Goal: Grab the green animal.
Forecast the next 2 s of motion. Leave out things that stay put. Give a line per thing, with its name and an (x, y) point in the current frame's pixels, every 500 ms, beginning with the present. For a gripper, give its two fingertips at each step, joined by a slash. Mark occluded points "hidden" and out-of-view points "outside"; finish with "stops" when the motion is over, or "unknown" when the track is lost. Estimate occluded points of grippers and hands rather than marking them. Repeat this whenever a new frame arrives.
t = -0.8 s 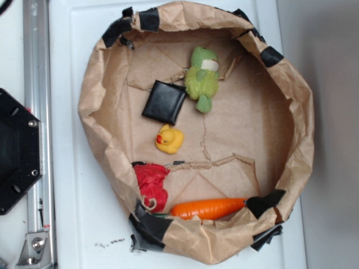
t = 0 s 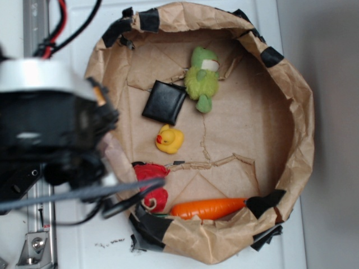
green plush animal: (202, 80) hidden hidden (202, 80) (181, 104)
black robot gripper: (102, 104)/(111, 180) (176, 78)/(191, 152) (207, 61)/(219, 121) (208, 63)/(216, 103) (174, 81)/(194, 132)

